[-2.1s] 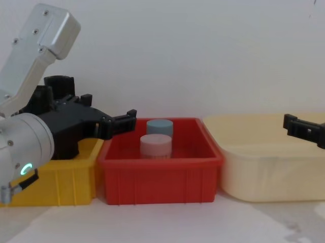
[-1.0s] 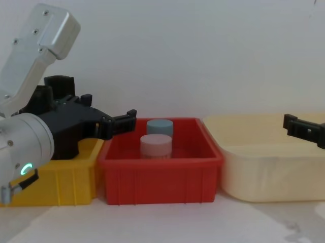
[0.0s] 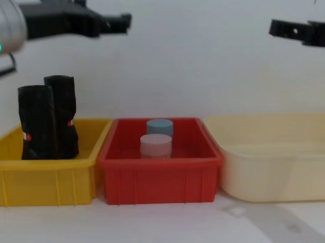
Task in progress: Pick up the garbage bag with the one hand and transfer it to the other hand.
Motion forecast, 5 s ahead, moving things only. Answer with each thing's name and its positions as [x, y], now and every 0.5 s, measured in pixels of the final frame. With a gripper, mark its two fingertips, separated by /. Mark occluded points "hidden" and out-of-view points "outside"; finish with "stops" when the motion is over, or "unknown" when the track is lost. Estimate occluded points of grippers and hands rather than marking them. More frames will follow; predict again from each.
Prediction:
robot's left gripper: outside/[129, 17] outside outside/[16, 32] [1, 61]/[40, 69] [18, 86]/[54, 95] [34, 98]/[67, 108] [40, 102]/[72, 112] [41, 103]/[73, 113] stops
robot's right gripper: [272, 24]/[321, 26] [232, 16]/[280, 18] [207, 36]/[253, 36] [193, 45]/[238, 44] [185, 55]/[228, 54] [176, 65]/[218, 64] [154, 88]/[195, 87] [142, 110]/[182, 106] [136, 126]/[174, 118] [134, 138]/[171, 127] [133, 142]/[168, 131]

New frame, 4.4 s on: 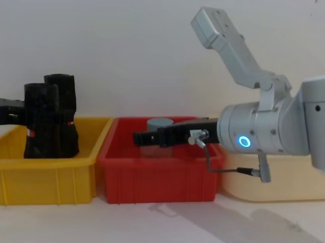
black garbage bag roll: [43, 131] [42, 131] [41, 131] [40, 130] [44, 112] [55, 68] [81, 30] [138, 17] [198, 16] [219, 18] [230, 19]
toothpick jar with pink lid: [156, 160] [156, 160] [156, 160] [156, 159] [165, 137] [186, 81] [223, 33] [289, 24] [319, 61] [321, 90] [318, 115]
robot's left gripper: [42, 104]/[73, 114] [42, 104]/[73, 113] [49, 106]/[67, 111] [51, 107]/[64, 111] [47, 97]/[59, 101] [47, 38]/[60, 43] outside outside outside outside outside
robot's right gripper: [134, 136]/[172, 125] [132, 142]/[169, 130] [138, 142]/[162, 134] [138, 142]/[162, 134] [139, 127]/[163, 120] [156, 63]/[181, 58] [206, 8]/[233, 2] outside [312, 37]/outside [303, 78]/outside [297, 71]/outside

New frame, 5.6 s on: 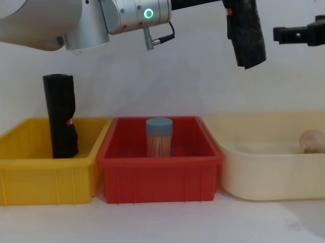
black garbage bag roll: [243, 20] [243, 20] [243, 20] [242, 20] [239, 19] [236, 19] [250, 20] [273, 20] [296, 21] hidden [324, 145]
toothpick jar with pink lid: [314, 145] [314, 145] [314, 145] [314, 145] [314, 145] [314, 145] [314, 145] [314, 145] [314, 145] [307, 145] [305, 145]
robot's right gripper: [275, 32]/[316, 18] [254, 32]/[293, 18] [237, 32]/[274, 19] [221, 34]/[258, 20] [214, 35]/[244, 22] [215, 33]/[237, 24] [214, 34]/[235, 24] [225, 32]/[247, 23] [266, 29]/[290, 19] [306, 34]/outside [316, 36]/outside

